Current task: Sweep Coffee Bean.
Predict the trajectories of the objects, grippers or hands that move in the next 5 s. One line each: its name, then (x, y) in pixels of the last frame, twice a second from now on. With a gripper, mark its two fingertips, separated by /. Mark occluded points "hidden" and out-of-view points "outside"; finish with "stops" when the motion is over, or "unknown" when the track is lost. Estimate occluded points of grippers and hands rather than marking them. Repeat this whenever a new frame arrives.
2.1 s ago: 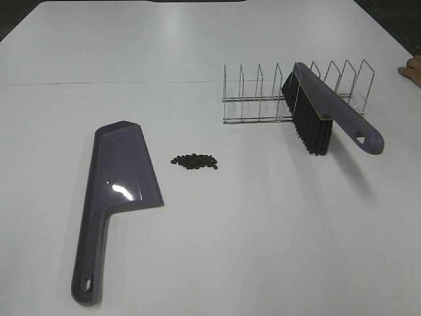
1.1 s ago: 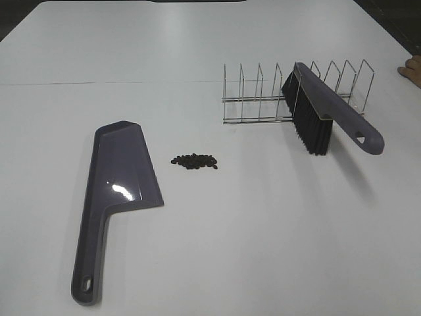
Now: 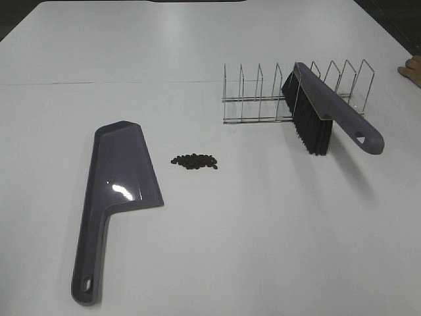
left gripper: outside outside outside outside outside (15, 223)/(51, 210) (54, 222)/(114, 212) (64, 226)/(124, 221) (53, 234)/(113, 230) (63, 242)/(111, 239) (73, 237)/(98, 238)

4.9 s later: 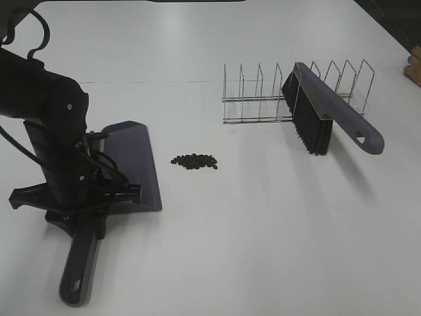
dark purple dustpan: (112, 196) (109, 193) (101, 188) (96, 182) (92, 178) (93, 157) (93, 153) stops
left gripper: (76, 238)/(101, 238) (67, 233)/(90, 235) (52, 223)/(74, 229) (42, 214)/(62, 222) (38, 208)/(58, 215) (41, 185)/(61, 193) (41, 180)/(62, 188) stops
right gripper: outside outside outside outside outside outside outside (331, 51)/(376, 38) (311, 78)/(349, 75) (298, 102)/(334, 97) (305, 97)/(333, 92)

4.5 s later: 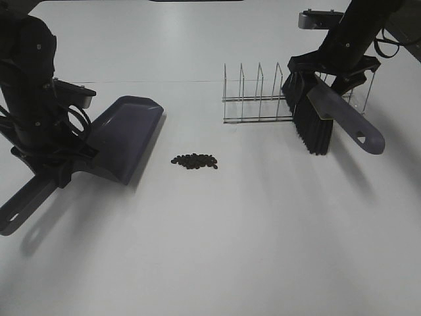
dark purple dustpan: (93, 153) (94, 154) (93, 154) (90, 154) (98, 162) (112, 174) (112, 176) (113, 178) (115, 179) (117, 179) (113, 182)
purple brush with black bristles: (323, 110) (328, 105) (335, 94) (357, 67) (374, 99) (356, 133) (297, 144) (239, 155) (207, 132) (188, 92) (237, 76)
pile of coffee beans: (195, 161) (195, 161) (195, 161) (195, 161) (195, 161) (194, 161) (191, 162) (189, 162) (171, 164) (144, 167) (131, 170)
left gripper: (41, 180)/(62, 188) (42, 180)/(64, 188) (42, 180)/(63, 188) (37, 178)/(57, 187) (45, 186)/(64, 195) (59, 198)/(78, 208) (61, 200)/(80, 210) (62, 203)/(82, 213) (63, 204)/(83, 214) (65, 205)/(84, 214) (58, 207)/(78, 217)
right gripper: (297, 103)/(334, 98) (305, 97)/(333, 92) (315, 85)/(335, 80) (336, 59)/(358, 52) (356, 90)/(378, 83) (337, 124)/(357, 117) (274, 136)/(294, 128) (212, 147)/(231, 139) (181, 122)/(201, 115) (166, 78)/(187, 72) (209, 66)/(229, 60)

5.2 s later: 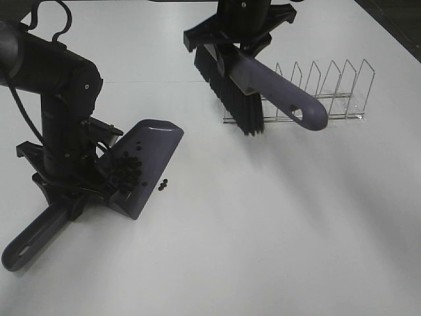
dark purple dustpan: (108, 184) (112, 186) (115, 188) (115, 187) (115, 183) (116, 168) (107, 158) (98, 153) (96, 161) stops
purple brush with black bristles: (253, 86) (203, 127) (171, 136) (205, 69) (272, 48) (323, 70) (361, 101) (386, 127) (372, 123) (361, 116) (345, 107)
pile of coffee beans: (127, 171) (130, 173) (130, 174) (125, 173) (124, 168) (122, 152) (113, 142) (103, 137) (100, 145) stops
left gripper: (53, 209)/(72, 220) (58, 213)/(78, 222) (61, 215)/(83, 224) (62, 215)/(84, 224) (63, 213)/(86, 220) (66, 202)/(89, 207) (62, 195)/(86, 198) (56, 192)/(80, 194) (50, 198)/(74, 201) stops
right gripper: (223, 77)/(243, 70) (181, 113)/(201, 107) (154, 117)/(175, 113) (185, 50)/(207, 46) (240, 33)/(263, 25) (291, 59)/(315, 51) (333, 91)/(357, 83) (361, 118)/(384, 110) (346, 115)/(366, 109) (336, 108)/(356, 103) (325, 97)/(345, 94)

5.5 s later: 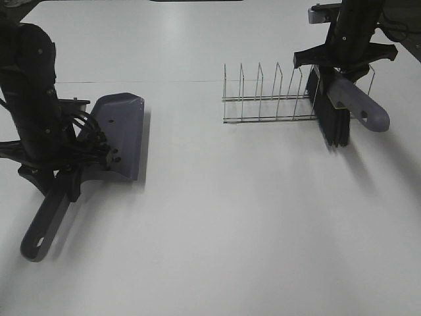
dark purple dustpan: (95, 163) (96, 163) (100, 161) (108, 160) (111, 164) stops
purple brush with black bristles: (342, 103) (340, 112) (339, 123) stops
pile of coffee beans: (100, 147) (100, 147) (104, 146) (111, 146) (114, 151) stops
left gripper: (49, 198)/(74, 201) (50, 198)/(74, 202) (55, 198)/(80, 201) (66, 197)/(90, 199) (69, 197)/(97, 199) (63, 198)/(104, 198) (54, 195)/(99, 196) (42, 170)/(89, 172) (12, 145)/(57, 147) outside outside
right gripper: (324, 93)/(343, 91) (319, 86)/(351, 82) (323, 54)/(376, 49) (348, 32)/(407, 26) (360, 54)/(420, 49) outside outside outside outside outside outside

